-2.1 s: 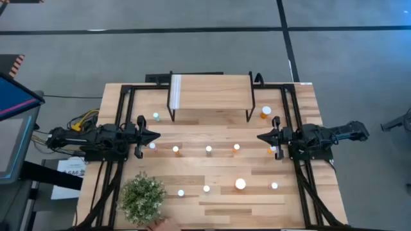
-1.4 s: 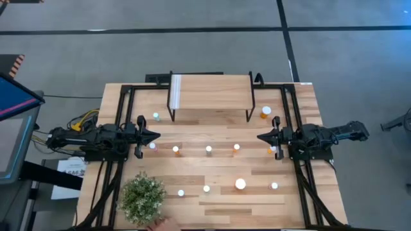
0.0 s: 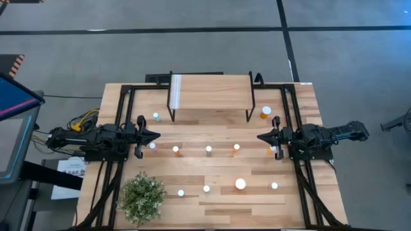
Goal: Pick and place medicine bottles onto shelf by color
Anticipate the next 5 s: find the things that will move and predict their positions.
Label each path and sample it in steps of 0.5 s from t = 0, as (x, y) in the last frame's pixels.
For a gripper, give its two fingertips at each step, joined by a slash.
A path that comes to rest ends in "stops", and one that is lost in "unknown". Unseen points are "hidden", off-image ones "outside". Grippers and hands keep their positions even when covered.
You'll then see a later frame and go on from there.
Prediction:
robot's left gripper: (161, 136)/(161, 136) (161, 136)/(161, 136) (161, 136)/(161, 136) (161, 136)/(161, 136) (158, 127)/(158, 127) (151, 118)/(151, 118) (150, 117)/(155, 121) (148, 116)/(155, 120) (149, 114)/(157, 118) (152, 113)/(159, 118) (153, 114)/(159, 117)

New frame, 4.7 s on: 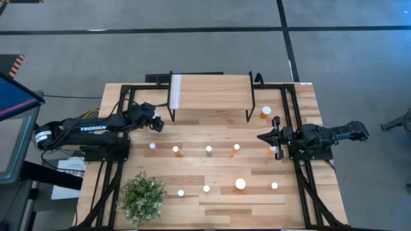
small teal medicine bottle: (158, 117) (158, 117) (157, 116) (157, 116) (154, 109) (159, 95) (170, 85) (180, 80) stops
robot's left gripper: (153, 113)/(160, 118) (154, 114)/(159, 117) (154, 114)/(158, 116) (155, 114)/(158, 116) (153, 110)/(157, 112) (155, 91)/(159, 93) (175, 77)/(178, 81) (181, 76)/(184, 79) stops

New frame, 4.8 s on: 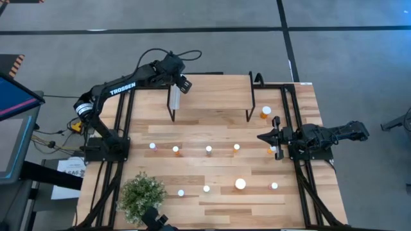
robot's left gripper: (179, 76)/(184, 80) (176, 76)/(182, 80) (173, 73)/(179, 80) (173, 96)/(177, 104) (174, 117)/(177, 126) (174, 119)/(177, 128) (174, 119)/(177, 128) (174, 119)/(177, 128) (174, 119)/(177, 127) (175, 120)/(177, 129) (175, 122)/(177, 131)

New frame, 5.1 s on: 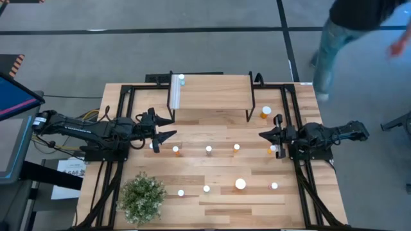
robot's right gripper: (259, 135)/(259, 134) (262, 119)/(263, 117) (263, 116)/(267, 109) (260, 118)/(266, 113) (266, 116)/(273, 112) (267, 114)/(276, 110) (266, 114)/(274, 110) (264, 113)/(273, 109) stops

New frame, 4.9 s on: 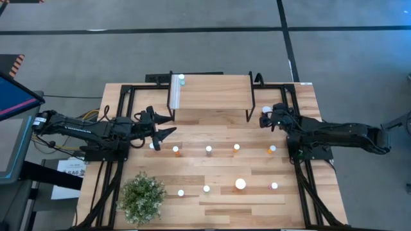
large orange medicine bottle: (265, 112) (265, 112) (265, 112) (264, 112) (263, 108) (262, 103) (261, 98) (249, 91) (221, 82) (204, 79) (202, 82)
robot's left gripper: (174, 119)/(177, 128) (174, 119)/(177, 128) (174, 119)/(177, 128) (174, 119)/(177, 128) (175, 119)/(177, 128) (175, 120)/(177, 129) (176, 123)/(177, 132) (176, 128)/(176, 138) (175, 120)/(177, 130) stops
robot's right gripper: (262, 113)/(274, 109) (260, 113)/(273, 109) (262, 113)/(271, 110) (262, 113)/(269, 110) (261, 112)/(268, 109) (264, 107)/(271, 105) (264, 101)/(270, 97) (247, 93)/(254, 87) (219, 84)/(224, 78) (200, 82)/(205, 75) (200, 85)/(205, 79)

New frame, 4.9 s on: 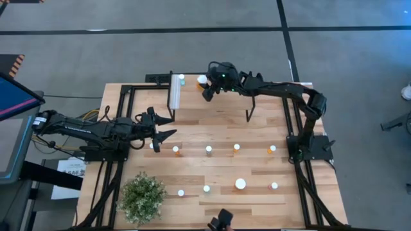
robot's left gripper: (175, 121)/(177, 130) (175, 121)/(177, 130) (175, 121)/(177, 130) (175, 126)/(177, 135) (178, 131)/(179, 139) (157, 132)/(161, 140) (151, 136)/(155, 143) (150, 138)/(154, 146) (150, 140)/(155, 150) (149, 140)/(155, 150) (153, 143)/(157, 149)
robot's right gripper: (200, 85)/(204, 79) (202, 85)/(207, 79) (204, 86)/(210, 77) (213, 99)/(219, 88) (222, 119)/(227, 107) stops

